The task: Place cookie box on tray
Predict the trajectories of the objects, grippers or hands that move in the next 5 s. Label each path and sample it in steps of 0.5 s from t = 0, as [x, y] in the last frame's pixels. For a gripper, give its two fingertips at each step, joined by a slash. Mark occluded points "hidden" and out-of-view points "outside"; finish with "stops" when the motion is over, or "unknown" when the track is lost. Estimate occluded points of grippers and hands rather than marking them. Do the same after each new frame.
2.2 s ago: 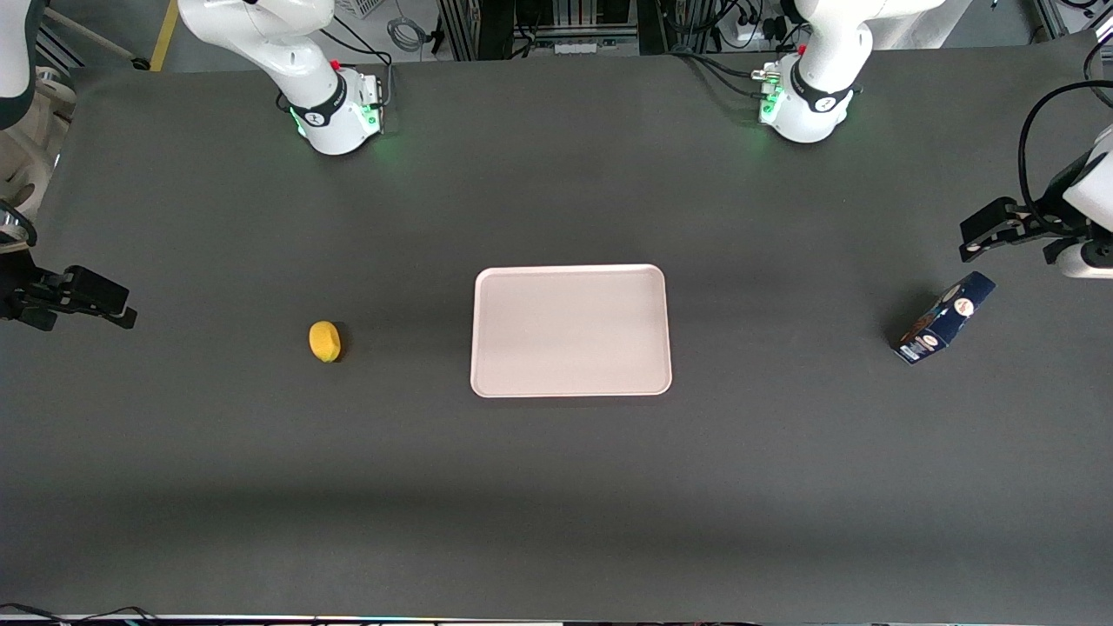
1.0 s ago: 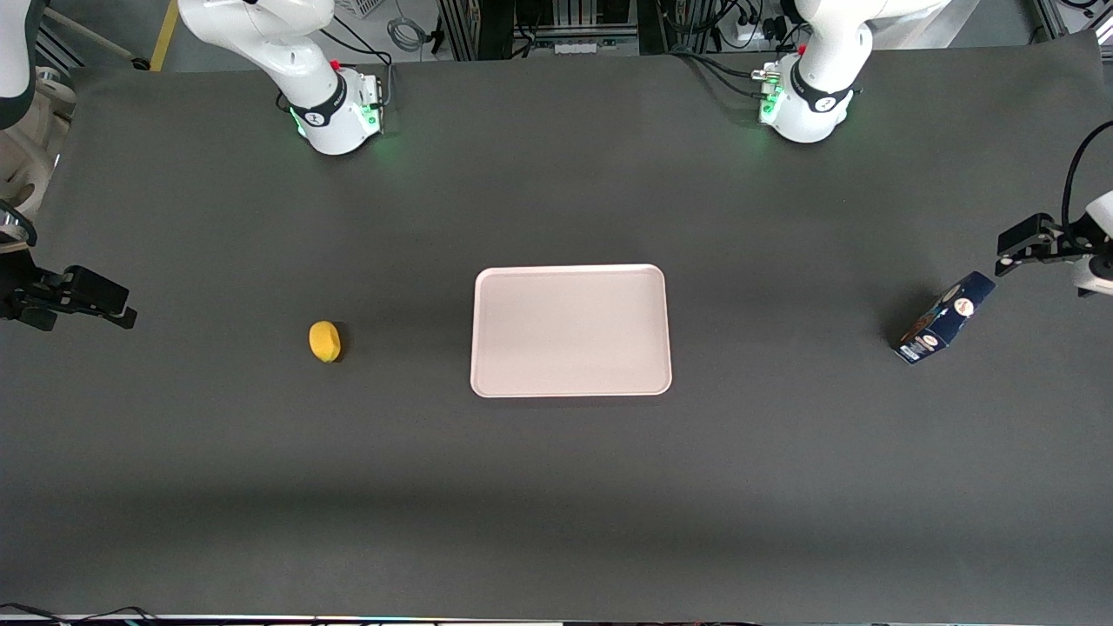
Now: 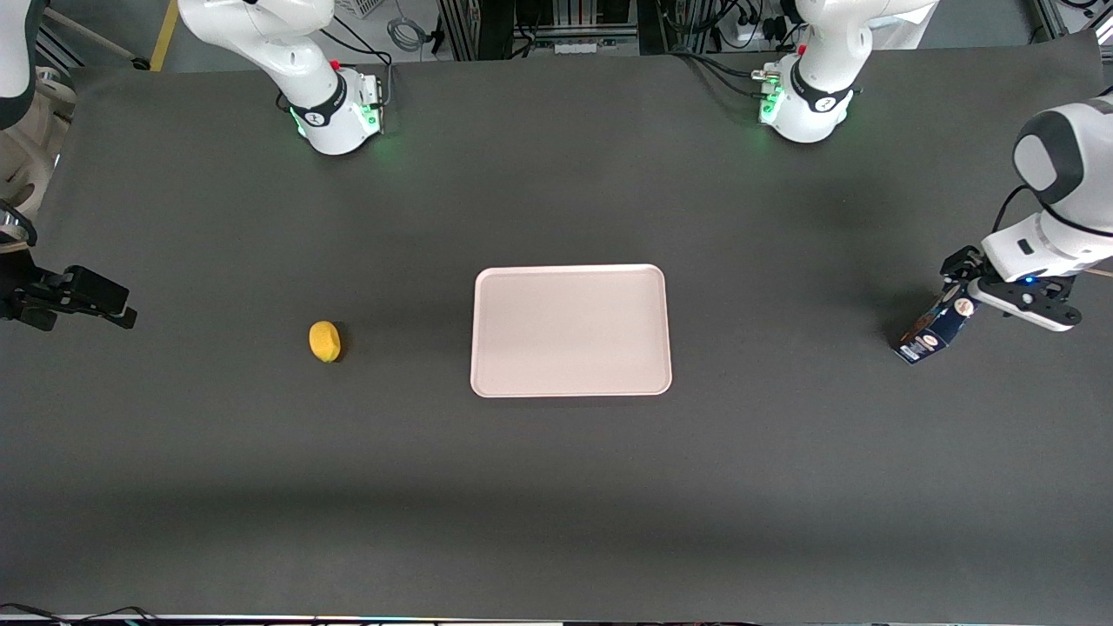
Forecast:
dark blue cookie box: [944, 317] [944, 317] [944, 317] [944, 317] [944, 317] [942, 320] [927, 326] [884, 324] [798, 308] [708, 301] [652, 314]
right gripper: [943, 278]/[965, 297] [923, 290]/[951, 311] [925, 294]/[953, 315] [915, 301]/[946, 323] [920, 303]/[947, 323] [923, 306]/[947, 322] [912, 310]/[937, 325] [870, 309]/[896, 322] [782, 297]/[810, 306] [693, 297]/[720, 301] [638, 318]/[666, 319]

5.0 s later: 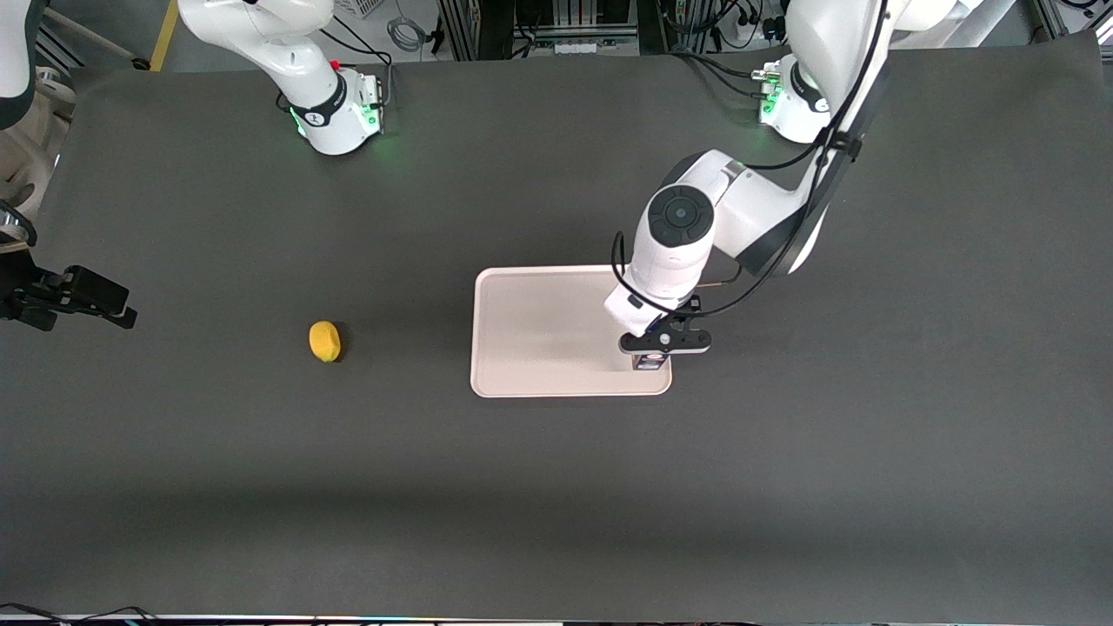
right gripper: [637, 318]/[664, 320] [626, 325]/[654, 325] [626, 328]/[654, 328] [624, 329]/[656, 329] [620, 327]/[660, 327] [626, 327]/[667, 328] [665, 330]/[701, 328] [808, 319]/[821, 298] [944, 308]/[943, 285] [961, 279]/[961, 255] [967, 268]/[967, 242]

